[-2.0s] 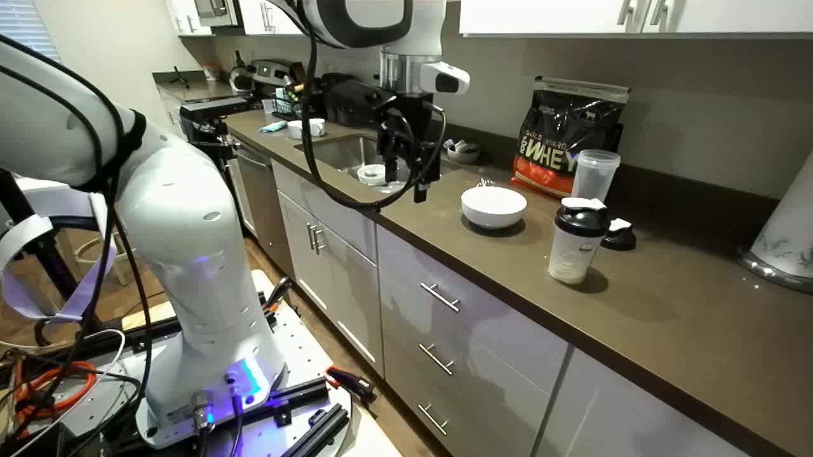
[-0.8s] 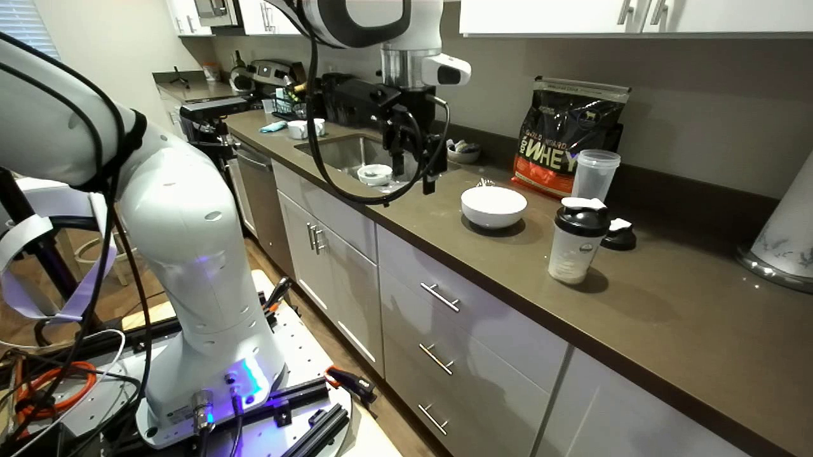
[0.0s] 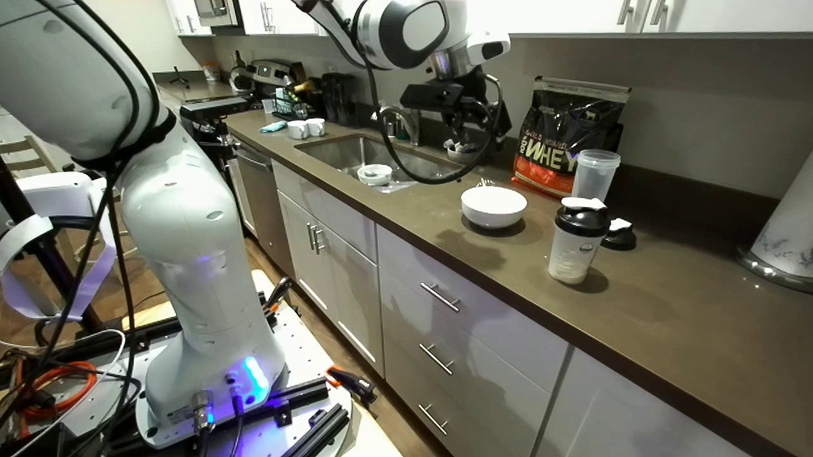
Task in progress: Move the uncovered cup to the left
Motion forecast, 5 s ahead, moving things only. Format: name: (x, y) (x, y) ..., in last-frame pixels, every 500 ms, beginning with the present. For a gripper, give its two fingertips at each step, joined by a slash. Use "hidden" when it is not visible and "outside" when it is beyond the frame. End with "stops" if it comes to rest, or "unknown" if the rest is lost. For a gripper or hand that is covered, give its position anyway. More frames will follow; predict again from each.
gripper: (499, 151)/(467, 144) (533, 136)/(498, 137) (557, 129)/(521, 135) (565, 133)/(529, 139) (570, 135)/(536, 141) (575, 137)/(540, 143) (575, 137)/(540, 143) (576, 138)/(542, 144) (593, 141)/(558, 149) stops

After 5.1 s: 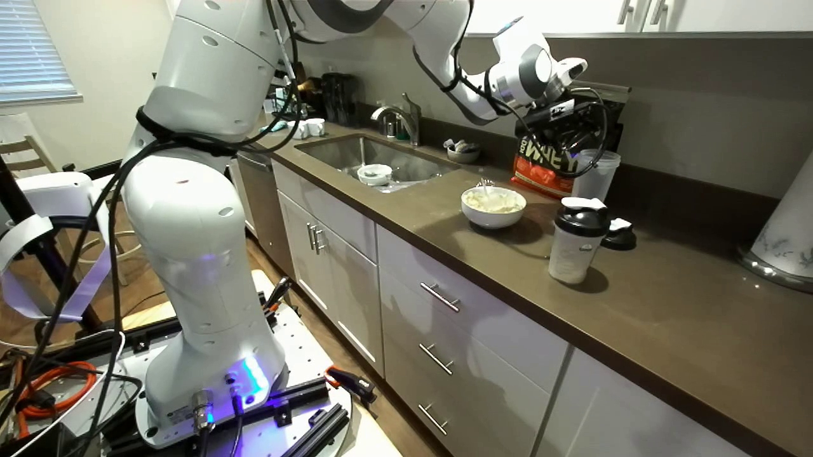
clear plastic cup: (591, 185) (591, 185) (591, 185) (590, 185) (592, 182) (600, 179) (598, 171) (589, 168) (577, 163) (555, 152) (522, 141)
gripper: (597, 143)/(562, 153) (594, 150)/(564, 157) (592, 156)/(564, 163) (584, 160)/(569, 164) (579, 164)/(572, 166) (576, 165)/(573, 166) (574, 157)/(571, 158) (564, 156)/(560, 157) (555, 150)/(551, 151) (531, 137)/(528, 138) (501, 124)/(497, 125)

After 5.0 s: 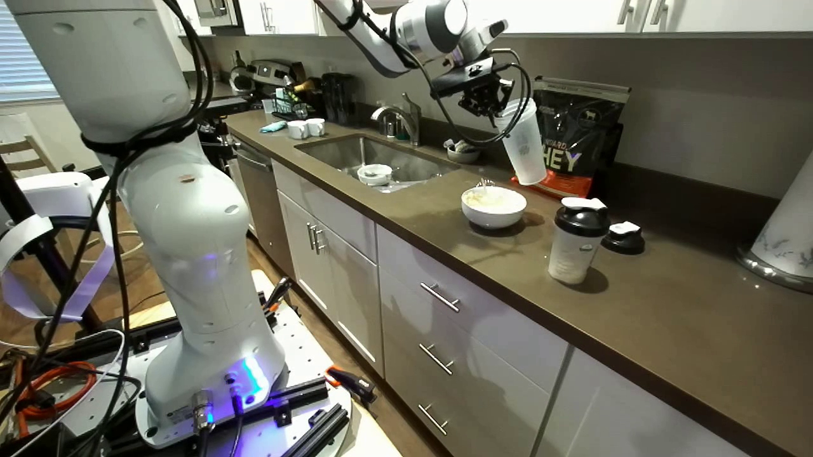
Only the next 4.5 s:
clear plastic cup: (522, 141) (501, 131) (474, 130) (456, 136) (443, 143) (434, 153) (425, 164) (419, 173) stops
gripper: (501, 124)/(497, 125) (482, 113)/(479, 113) (457, 111)/(453, 111) (440, 115)/(437, 115) (428, 123)/(425, 123) (420, 132)/(417, 132) (410, 144)/(407, 144) (405, 151)/(402, 151) (412, 150)/(394, 149) (421, 139)/(389, 139)

